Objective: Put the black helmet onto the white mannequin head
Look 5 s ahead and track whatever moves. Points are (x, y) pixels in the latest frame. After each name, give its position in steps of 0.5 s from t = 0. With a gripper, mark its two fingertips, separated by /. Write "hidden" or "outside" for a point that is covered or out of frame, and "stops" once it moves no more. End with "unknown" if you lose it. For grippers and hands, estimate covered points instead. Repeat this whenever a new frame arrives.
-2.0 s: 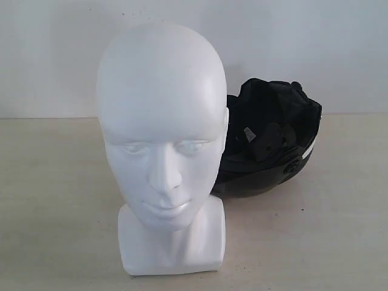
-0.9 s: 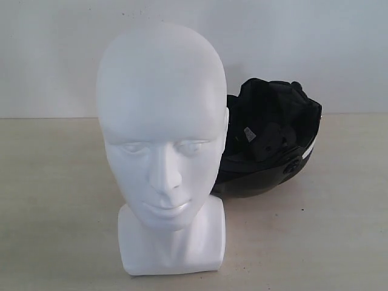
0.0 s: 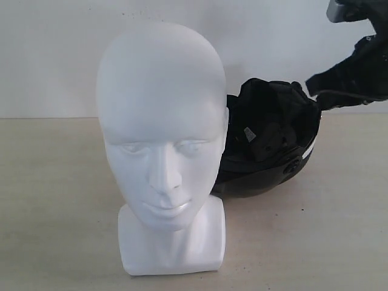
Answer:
black helmet with visor: (261, 138) (261, 138) (260, 138) (258, 139) (295, 167) (330, 201) (345, 203) stops
robot's right gripper: (318, 104)/(335, 101) (289, 122)/(325, 134) (285, 129)/(318, 143) (289, 141)/(308, 149) (341, 145)/(359, 147) (368, 166)/(383, 162) (372, 154)/outside (364, 117)/outside (270, 164)/(314, 156) (251, 193)/(293, 185) (266, 218)/(308, 210)

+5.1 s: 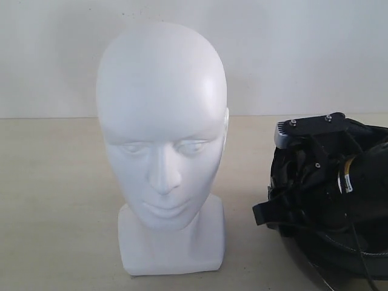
black helmet with visor: (347, 204) (347, 204) (344, 204) (348, 204) (352, 203) (359, 164) (327, 92) (300, 13) (295, 1) (290, 0) (265, 0)
robot's right gripper: (266, 220)/(308, 212) (256, 216)/(297, 212) (261, 231)/(293, 226) (264, 221)/(288, 220) (293, 150)/(312, 158) (325, 75)/(343, 91) outside/(345, 3) outside outside stops

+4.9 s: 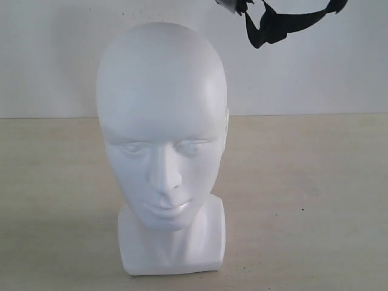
black helmet with visor: (273, 0) (233, 0) (191, 0) (126, 0) (99, 0) (97, 0) (82, 0) (72, 0) (70, 0) (72, 5) (79, 7)

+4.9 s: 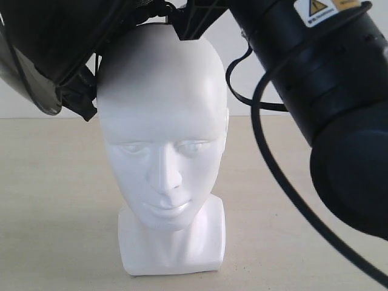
black helmet with visor: (79, 7) (80, 7) (80, 8) (82, 10) (82, 10) (82, 9) (83, 8) (84, 4) (86, 1) stops
robot's left gripper: outside outside outside outside outside outside outside outside (47, 63)/(49, 62) (74, 21)/(76, 19) (87, 23)/(89, 22)

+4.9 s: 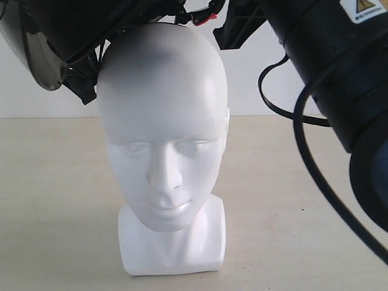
black helmet with visor: (89, 0) (87, 0) (84, 0) (84, 0) (97, 2) (129, 21) (145, 52) (144, 64) stops
robot's left gripper: (87, 23)/(89, 22) (88, 15)/(90, 14) (90, 12)/(91, 11) (91, 10)/(93, 9) (91, 10)/(93, 9) (91, 13)/(93, 12) (123, 8)/(125, 8) (121, 6)/(123, 5) outside outside outside
robot's right gripper: outside outside outside outside outside outside (241, 34)/(242, 34) (238, 13)/(250, 29) outside/(291, 23) outside outside

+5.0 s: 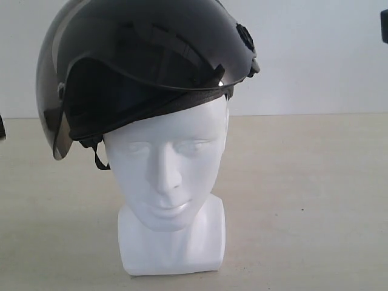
robot's right gripper: outside outside outside outside outside outside outside (350, 22)/outside outside outside outside

